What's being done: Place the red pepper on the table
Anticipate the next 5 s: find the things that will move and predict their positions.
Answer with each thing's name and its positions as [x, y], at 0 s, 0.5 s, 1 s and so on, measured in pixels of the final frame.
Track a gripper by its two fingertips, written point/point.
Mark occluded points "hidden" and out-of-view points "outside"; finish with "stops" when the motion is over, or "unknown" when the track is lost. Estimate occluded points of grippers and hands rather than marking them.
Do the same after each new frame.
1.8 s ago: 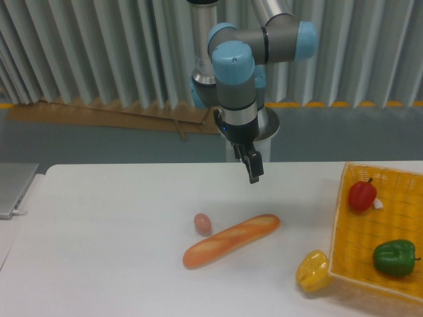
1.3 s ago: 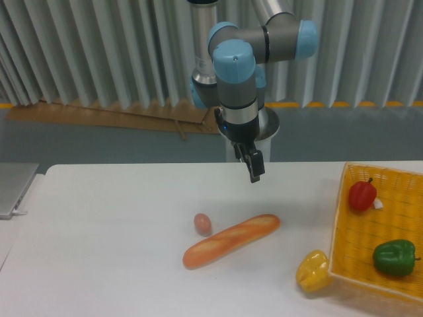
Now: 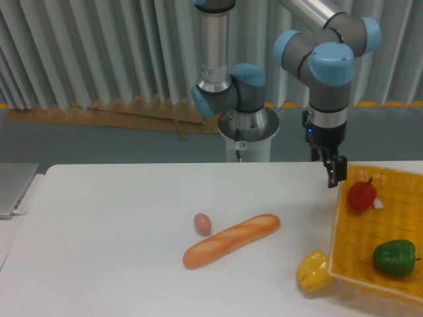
black two-finger gripper: [325, 173]/[333, 186] [334, 175]/[352, 189] [344, 177]/[371, 192] [353, 178]/[391, 195] [354, 182]/[390, 199] [355, 185]/[389, 204] [356, 189]/[388, 208] [349, 190]/[380, 209] [352, 193]/[380, 211] [355, 193]/[381, 210] [350, 186]/[375, 203]

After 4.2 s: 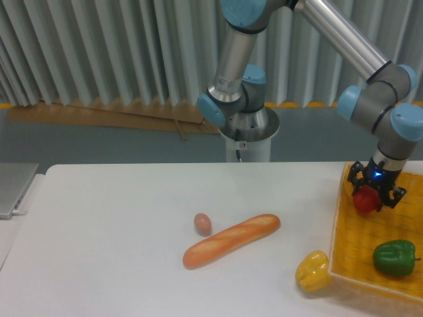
red bell pepper: [367, 199] [369, 196] [356, 186] [325, 178] [288, 183] [272, 196] [260, 211] [267, 224] [273, 236] [274, 244] [275, 248]
black two-finger gripper: [354, 194]/[379, 211] [357, 192]/[382, 209] [344, 181]/[369, 199] [313, 174]/[338, 192] [278, 178]/[301, 196] [262, 190]/[284, 209] [251, 205]/[272, 224] [257, 217]/[279, 237] [264, 230]/[285, 250] [265, 237]/[286, 257] [265, 238]/[288, 260]

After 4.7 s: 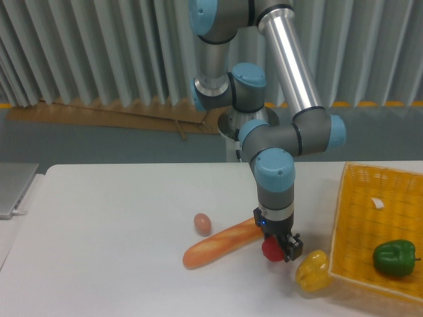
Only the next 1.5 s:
black two-finger gripper: [266, 240]/[287, 261] [264, 236]/[288, 258] [263, 232]/[290, 256] [261, 213]/[288, 238]

